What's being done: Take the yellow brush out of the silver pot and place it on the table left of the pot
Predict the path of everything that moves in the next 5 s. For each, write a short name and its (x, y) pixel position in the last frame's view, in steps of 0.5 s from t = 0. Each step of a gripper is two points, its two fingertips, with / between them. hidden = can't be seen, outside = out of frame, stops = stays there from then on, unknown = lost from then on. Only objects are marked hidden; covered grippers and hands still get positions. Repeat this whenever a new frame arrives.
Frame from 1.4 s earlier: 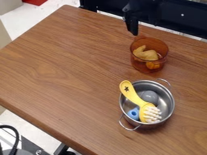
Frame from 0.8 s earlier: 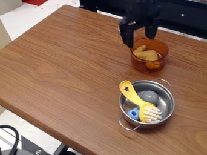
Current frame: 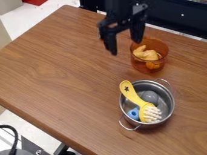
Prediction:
yellow brush: (141, 103) (141, 103) (141, 103) (141, 103) (141, 103) (141, 103) (141, 103) (142, 103) (146, 103) (141, 92) (131, 73)
black robot gripper: (114, 54)/(138, 43) (118, 70)/(141, 58) (122, 86)/(145, 73) (127, 101)/(148, 89) (129, 106)/(150, 93) (130, 108)/(151, 94) (131, 114)/(152, 100) (134, 112)/(150, 101) (140, 110)/(152, 101) (136, 98)/(147, 91) (125, 79)/(136, 73)

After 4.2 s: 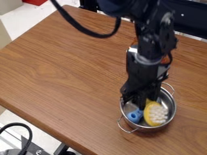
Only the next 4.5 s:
yellow brush: (147, 104) (137, 85) (127, 66) (105, 53) (88, 66) (75, 84) (67, 96) (66, 99) stops
black robot gripper: (142, 109)/(153, 101) (131, 90)/(142, 83) (121, 72)/(132, 65) (98, 59)/(109, 55) (82, 71)/(94, 67) (68, 87)/(82, 83) (59, 97)/(76, 92) (53, 97)/(79, 91) (60, 86)/(88, 77) (78, 70)/(104, 61)

